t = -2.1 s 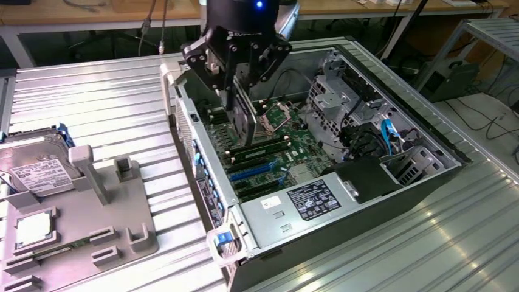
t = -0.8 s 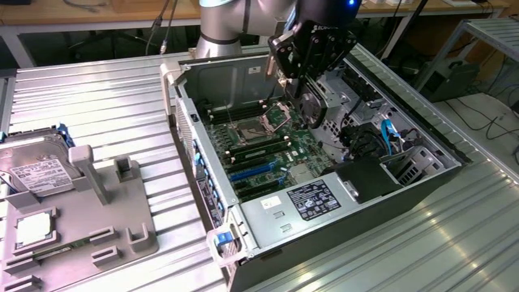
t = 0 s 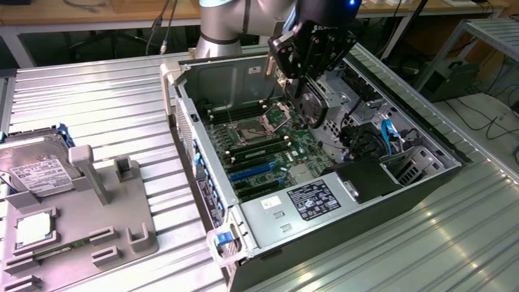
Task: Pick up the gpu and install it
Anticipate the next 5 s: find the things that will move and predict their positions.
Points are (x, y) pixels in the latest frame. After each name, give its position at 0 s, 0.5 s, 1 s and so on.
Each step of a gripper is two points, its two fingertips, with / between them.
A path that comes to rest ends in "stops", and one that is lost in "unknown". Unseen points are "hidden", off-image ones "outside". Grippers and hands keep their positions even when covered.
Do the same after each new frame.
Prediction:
graphics card: (302, 92) (301, 92) (300, 91) (299, 91) (298, 90) (297, 89) (296, 89) (295, 88) stops

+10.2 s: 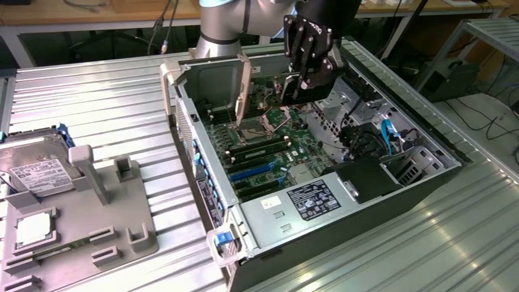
graphics card: (285, 90) (285, 90) (285, 92) (284, 95) (283, 97) (282, 99) (281, 102) (279, 104) (276, 108) (274, 112) (271, 115)
gripper: (294, 88)/(299, 96) (294, 88)/(299, 96) (293, 91)/(298, 99) (292, 94)/(297, 101) (291, 97)/(296, 104) (291, 99)/(296, 106) (290, 101)/(295, 108) (290, 102)/(295, 110) (287, 106)/(292, 114) (285, 109)/(290, 116) (279, 112)/(284, 119)

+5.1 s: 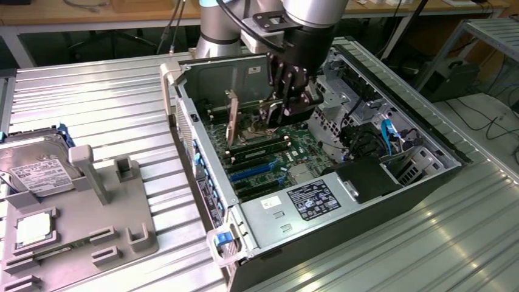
graphics card: (270, 116) (268, 119) (266, 121) (264, 124) (264, 126) (263, 130) (263, 133) (263, 136) (262, 139) (261, 142) (260, 145)
gripper: (279, 113)/(283, 120) (278, 115)/(282, 122) (276, 117)/(281, 124) (272, 120)/(276, 127) (271, 123)/(275, 130) (270, 126)/(274, 133) (269, 129)/(273, 137) (269, 132)/(273, 140) (269, 135)/(273, 142) (269, 138)/(273, 145) (269, 141)/(273, 148)

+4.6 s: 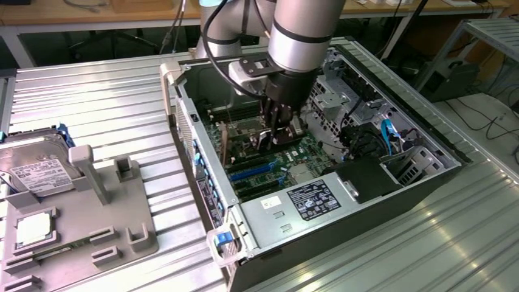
graphics card: (261, 143) (260, 146) (259, 149) (258, 152) (256, 154) (255, 156) (255, 157) (253, 159) stops
gripper: (269, 139)/(273, 146) (268, 142)/(272, 149) (267, 144)/(270, 152) (265, 146)/(269, 154) (264, 149)/(268, 156) (262, 150)/(266, 158) (261, 152)/(265, 160) (260, 153)/(264, 161) (260, 155)/(263, 162) stops

